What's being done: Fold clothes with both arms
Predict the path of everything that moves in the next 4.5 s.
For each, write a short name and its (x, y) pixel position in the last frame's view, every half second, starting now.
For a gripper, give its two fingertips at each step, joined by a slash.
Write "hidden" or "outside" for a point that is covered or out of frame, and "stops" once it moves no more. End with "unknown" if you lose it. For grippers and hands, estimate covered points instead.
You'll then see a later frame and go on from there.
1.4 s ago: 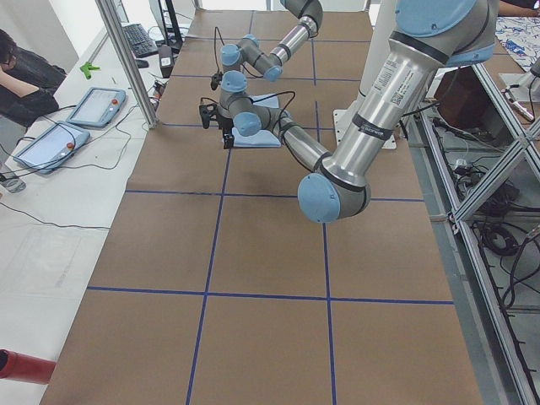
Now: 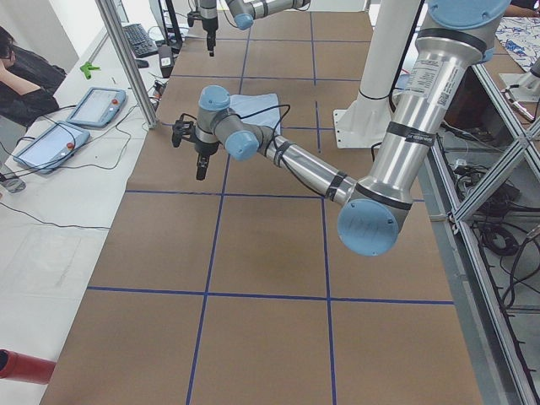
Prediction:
robot's left gripper: (199, 179)/(203, 159) (185, 239)/(198, 217) (200, 287)/(217, 262) (216, 314)/(230, 287) (219, 307)/(233, 280) (227, 302)/(237, 274) stops
robot's right gripper: (213, 57)/(215, 47) (234, 22)/(233, 15) (257, 12)/(254, 5) (264, 12)/(262, 5) (271, 12)/(271, 6) stops

